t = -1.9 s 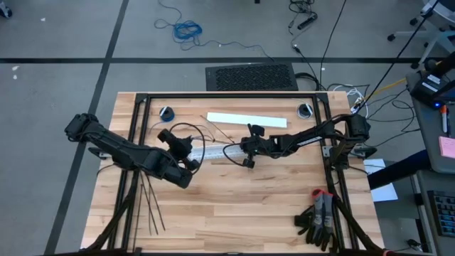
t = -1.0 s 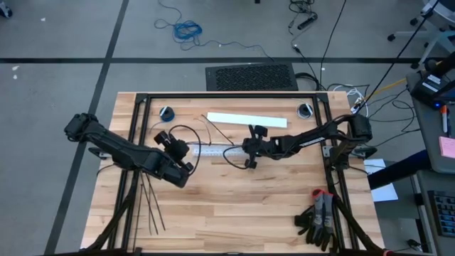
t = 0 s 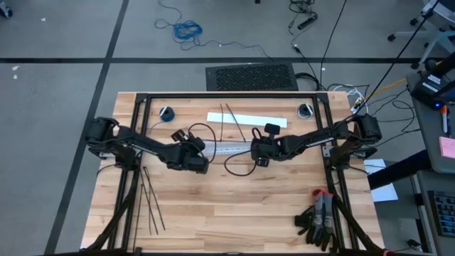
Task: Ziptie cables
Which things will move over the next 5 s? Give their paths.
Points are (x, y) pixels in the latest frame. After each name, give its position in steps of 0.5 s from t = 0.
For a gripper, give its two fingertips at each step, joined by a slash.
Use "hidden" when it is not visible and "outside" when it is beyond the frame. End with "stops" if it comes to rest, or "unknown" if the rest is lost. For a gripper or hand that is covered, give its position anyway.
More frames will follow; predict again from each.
black zip tie: (237, 124) (241, 125) (239, 123) (244, 124) (245, 124) stops
thin wire bundle: (240, 142) (243, 144) (244, 147) stops
robot's left gripper: (195, 139)/(195, 139) (196, 147)/(198, 150) (194, 150)/(196, 155) (192, 133)/(196, 137) (190, 128)/(195, 131) (200, 144)/(202, 149) (199, 121)/(202, 125) (221, 137)/(222, 142) (221, 143)/(222, 148) (224, 142)/(225, 146) (224, 139)/(225, 143)
robot's right gripper: (261, 140)/(261, 140) (263, 144)/(263, 144) (262, 140)/(265, 133) (265, 135)/(268, 129) (260, 131)/(265, 127) (259, 141)/(260, 140) (259, 120)/(259, 120) (242, 140)/(242, 140) stops

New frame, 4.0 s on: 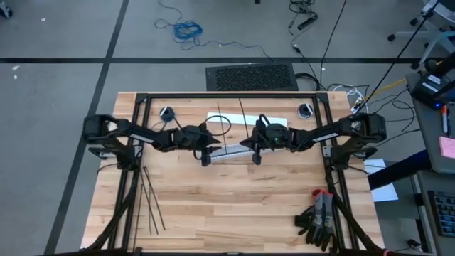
black zip tie: (222, 129) (223, 127) (224, 125) (225, 124) (227, 124) (229, 124) (228, 124) (228, 128) stops
robot's right gripper: (240, 142)/(240, 142) (240, 142)/(240, 142) (240, 142)/(240, 142) (239, 142)/(239, 142) (239, 141)/(239, 141) (239, 141)/(239, 141) (231, 137)/(231, 137) (223, 138)/(223, 138) (227, 136)/(227, 136) (225, 139)/(225, 139) (228, 142)/(228, 142)

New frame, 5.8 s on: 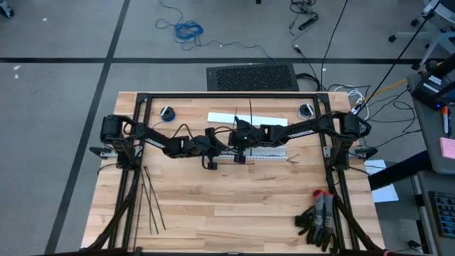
gray slotted cable duct: (244, 153) (244, 153) (244, 153) (244, 153) (245, 153) (247, 160) (248, 166) stops
black zip tie: (232, 131) (232, 131) (232, 130) (234, 130) (236, 129) (236, 136) (237, 141) (238, 141) (235, 144) (231, 143) (228, 142)
black zip tie: (251, 127) (251, 128) (250, 128) (251, 128) (251, 128) (255, 136) (257, 142) (257, 141) (257, 140) (260, 141) (263, 141)
thin wire bundle: (247, 156) (247, 156) (247, 156) (247, 156) (247, 156) (250, 164) (252, 170) (252, 170) (252, 170) (254, 168) (256, 166)
robot's left gripper: (224, 153)/(224, 153) (224, 154)/(224, 154) (224, 155)/(224, 155) (224, 156)/(224, 156) (224, 156)/(224, 157) (224, 158)/(224, 158) (225, 164)/(225, 164) (225, 164)/(225, 164) (225, 164)/(225, 164) (226, 162)/(226, 162) (229, 162)/(229, 162)
robot's right gripper: (227, 144)/(227, 144) (227, 146)/(227, 146) (226, 149)/(226, 149) (228, 145)/(228, 145) (227, 143)/(227, 143) (227, 144)/(227, 144) (232, 145)/(232, 145) (233, 157)/(233, 157) (232, 153)/(232, 153) stops

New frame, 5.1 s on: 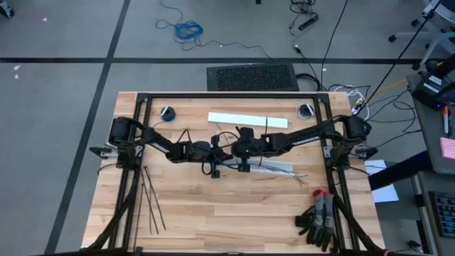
robot's right gripper: (232, 151)/(232, 151) (232, 155)/(232, 155) (232, 155)/(232, 155) (235, 160)/(235, 160) (234, 159)/(234, 159) (235, 161)/(235, 161) stops

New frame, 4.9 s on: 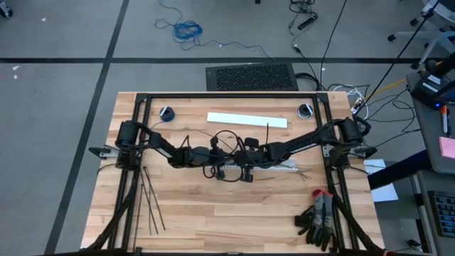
black zip tie: (220, 142) (224, 142) (228, 142) (228, 143) (227, 143) (224, 142) (224, 140) (225, 139) (229, 141) (234, 143) (234, 143)

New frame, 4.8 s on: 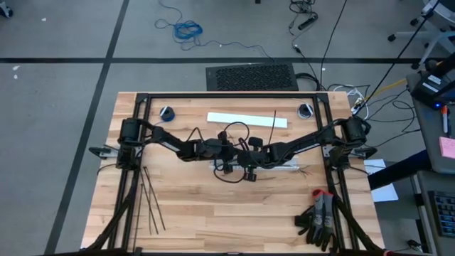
robot's left gripper: (240, 154)/(240, 155) (240, 154)/(240, 154) (240, 154)/(240, 155) (241, 150)/(241, 151) (248, 151)/(247, 161) (261, 152)/(261, 162) (262, 153)/(262, 160) (256, 154)/(256, 159) (263, 151)/(263, 156) stops
robot's right gripper: (242, 159)/(242, 159) (239, 159)/(239, 159) (238, 161)/(238, 161) (246, 151)/(246, 151) (275, 142)/(275, 142) (285, 146)/(286, 145) stops

